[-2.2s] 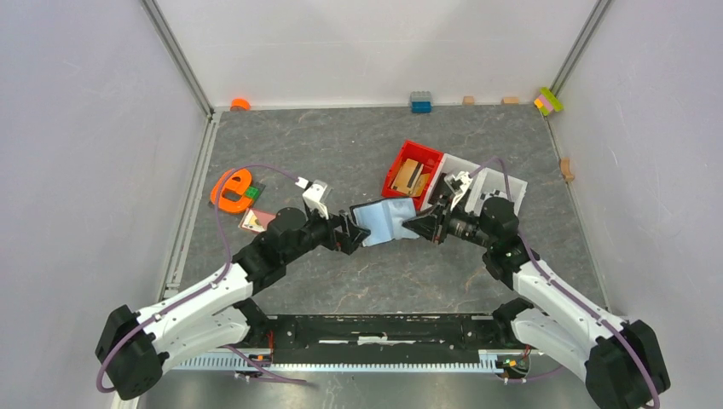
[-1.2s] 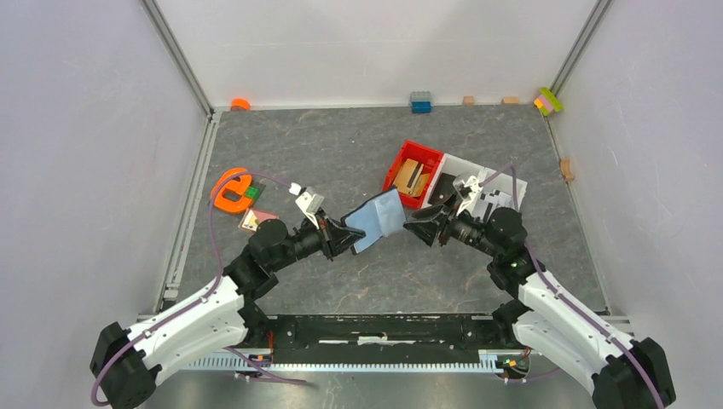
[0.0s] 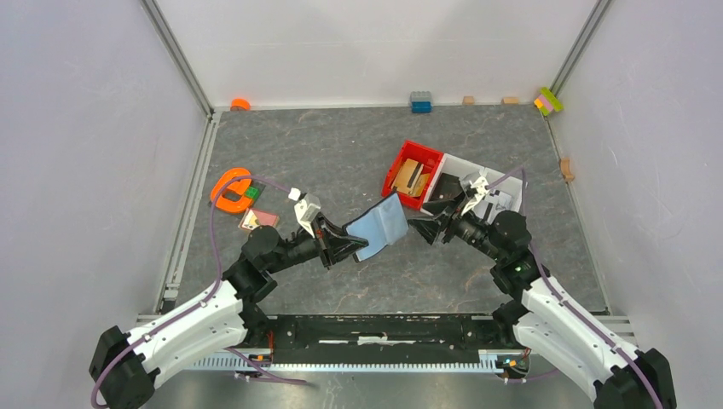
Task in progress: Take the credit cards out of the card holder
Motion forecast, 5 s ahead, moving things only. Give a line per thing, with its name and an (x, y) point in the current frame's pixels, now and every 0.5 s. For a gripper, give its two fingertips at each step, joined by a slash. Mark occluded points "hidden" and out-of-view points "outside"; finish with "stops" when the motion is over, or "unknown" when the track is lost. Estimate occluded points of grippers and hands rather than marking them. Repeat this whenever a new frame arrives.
robot's right gripper: (408, 218)/(422, 204) (407, 218)/(422, 206) (400, 226)/(415, 212) (391, 238)/(405, 222) (402, 221)/(419, 206) (404, 222)/(423, 213) (396, 232)/(407, 214) (395, 239)/(405, 218) (391, 252)/(400, 222) (381, 249)/(394, 226) (373, 249)/(389, 228)

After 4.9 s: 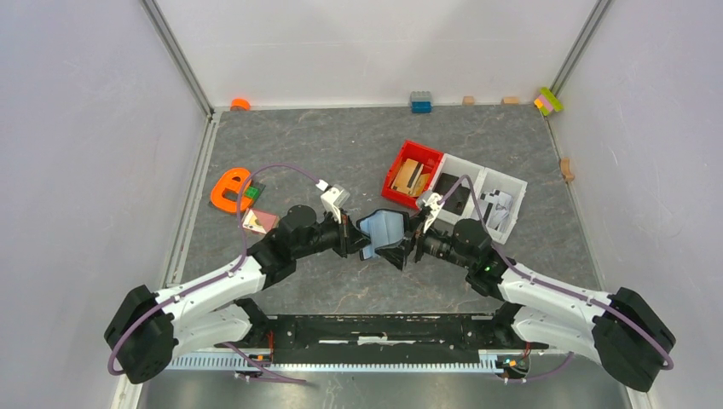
black card holder with blue sleeves: (383, 232) (378, 232) (373, 233) (378, 226) (380, 229) (374, 226) (370, 224) (375, 228) stops
robot's left gripper: (373, 238)/(373, 238) (373, 239)/(373, 239) (373, 238)/(373, 238) (371, 233)/(371, 233) (370, 233)/(371, 234) (363, 226)/(363, 226) (360, 227)/(360, 227) (369, 235)/(369, 235) (374, 239)/(374, 239) (365, 231)/(365, 231) (365, 234)/(365, 234)
robot's right gripper: (376, 249)/(391, 227) (372, 246)/(385, 230) (375, 242)/(384, 231) (383, 233)/(389, 227) (380, 239)/(386, 231) (385, 233)/(395, 221) (388, 229)/(391, 225) (390, 229)/(392, 227) (385, 236)/(390, 229) (388, 229)/(390, 227) (382, 240)/(390, 228)

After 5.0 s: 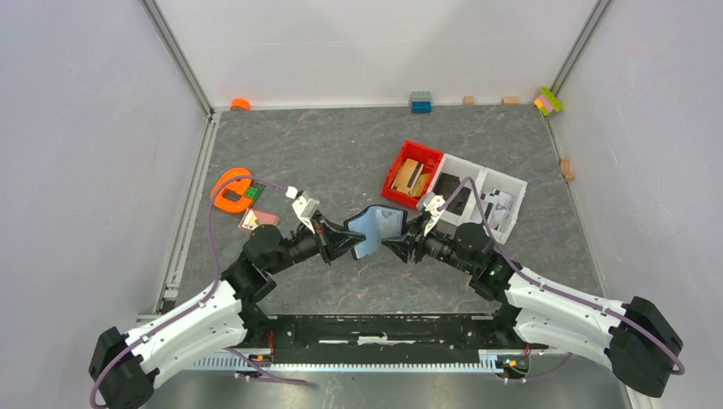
robot's left gripper: (365, 234)/(365, 234) (363, 232)/(363, 232) (347, 221)/(369, 230) (341, 220)/(366, 227) (334, 214)/(361, 219) (358, 225)/(366, 231) (372, 236)/(374, 238) (368, 228)/(373, 234) (344, 214)/(365, 226) (354, 224)/(374, 237) (364, 229)/(366, 231)
robot's right gripper: (382, 240)/(390, 229) (390, 230)/(391, 229) (393, 234)/(393, 234) (385, 240)/(385, 240) (396, 230)/(397, 230) (401, 230)/(402, 229) (393, 233)/(394, 233) (386, 238)/(387, 238) (399, 224)/(400, 224) (403, 224)/(403, 224) (396, 229)/(396, 228)

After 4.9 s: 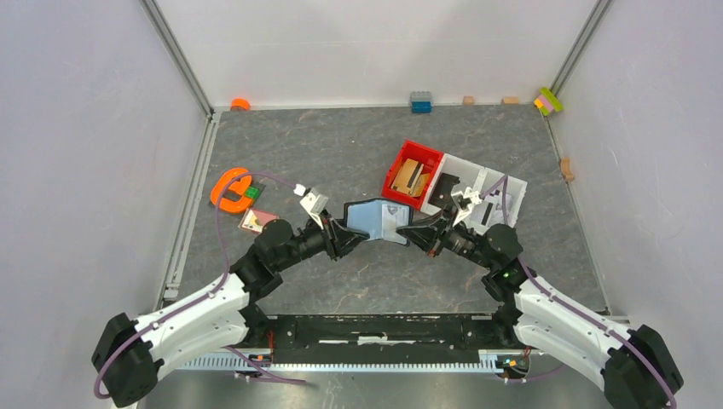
robot's left gripper: (365, 230)/(368, 232) (363, 229)/(364, 230) (363, 228)/(364, 229) (375, 238)/(376, 238) (377, 241)/(377, 241) (362, 227)/(362, 227) (361, 228)/(361, 229) (364, 232)/(365, 232) (368, 234)/(369, 234) stops
robot's right gripper: (398, 228)/(398, 227) (391, 237)/(395, 229) (392, 233)/(392, 231) (390, 235)/(391, 234) (390, 238)/(392, 235) stops

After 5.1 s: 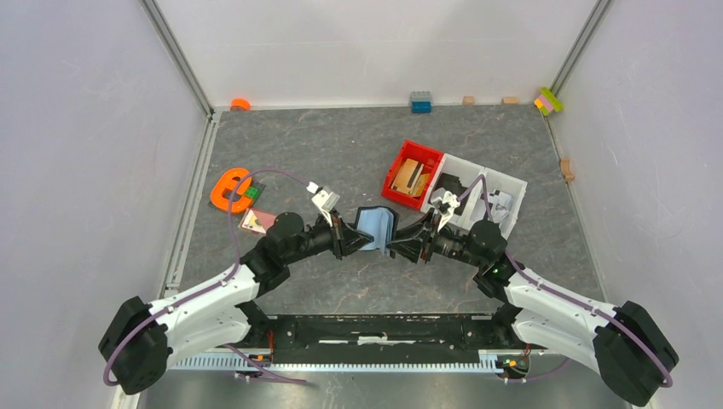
black card holder with blue sleeves: (376, 229) (385, 233) (388, 236) (387, 239) (384, 240) (384, 239) (385, 237) stops
robot's left gripper: (372, 237)/(373, 237) (376, 241)/(377, 242) (378, 243)/(378, 243) (379, 242)/(385, 249) (376, 236)/(391, 251) (376, 236)/(390, 247) (374, 233)/(380, 237) (372, 232)/(378, 236) (374, 235)/(383, 244) (373, 235)/(379, 240) (375, 236)/(375, 236)

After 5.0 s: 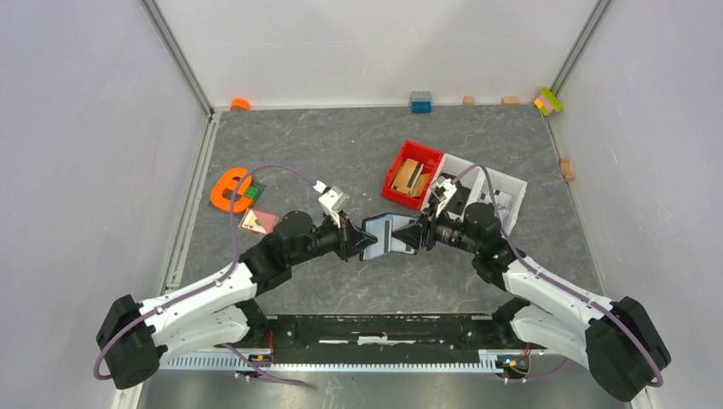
black card holder with blue sleeves: (389, 235) (381, 225) (386, 229) (390, 232) (390, 232) (393, 235) (394, 236) (392, 232) (368, 223) (352, 219) (351, 221)
grey card with black stripe: (381, 236) (373, 228) (379, 232) (382, 234) (382, 234) (385, 237) (386, 238) (393, 235) (414, 218) (435, 199) (472, 188)
robot's left gripper: (375, 236)/(375, 236) (367, 228)/(367, 228) (374, 233)/(374, 233) (376, 235)/(376, 235) (377, 237)/(377, 237) (377, 235)/(377, 235) (379, 237)/(379, 237) (374, 231)/(374, 231) (355, 221)/(355, 221) (347, 222)/(347, 222) (346, 224)/(346, 224)
robot's right gripper: (393, 232)/(398, 227) (406, 220)/(414, 212) (392, 234)/(394, 230) (391, 235)/(392, 234) (391, 241)/(392, 237) (393, 240)/(393, 239) (392, 241)/(392, 241) (400, 236)/(400, 236) (417, 220)/(417, 220) (442, 199)/(442, 199) (478, 190)/(478, 190)

